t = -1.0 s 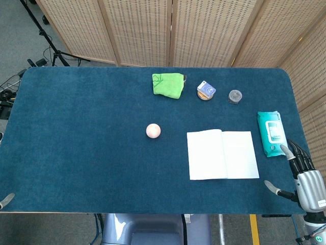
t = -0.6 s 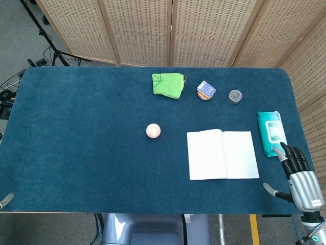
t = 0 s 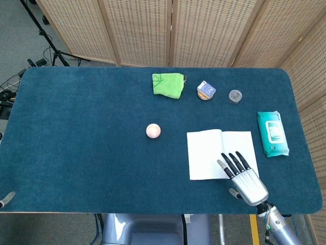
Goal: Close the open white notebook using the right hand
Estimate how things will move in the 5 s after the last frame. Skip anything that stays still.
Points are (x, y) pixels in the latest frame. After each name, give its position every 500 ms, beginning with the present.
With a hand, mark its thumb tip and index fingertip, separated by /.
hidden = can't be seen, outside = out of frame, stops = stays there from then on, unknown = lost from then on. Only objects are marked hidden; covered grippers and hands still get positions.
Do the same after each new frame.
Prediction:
white notebook: (223, 155) (223, 155) (223, 155) (223, 155) (223, 154) (223, 154) (221, 152) (224, 151) (228, 148) (234, 144) (241, 143)
right robot hand: (230, 189)/(218, 160) (214, 181)/(199, 154) (213, 179)/(197, 156) (212, 179)/(195, 157) (212, 178)/(194, 156) (211, 176)/(197, 159) (210, 174)/(200, 160) (209, 171)/(205, 159) (215, 165)/(212, 155) (225, 157)/(223, 148) (238, 154)/(246, 137)

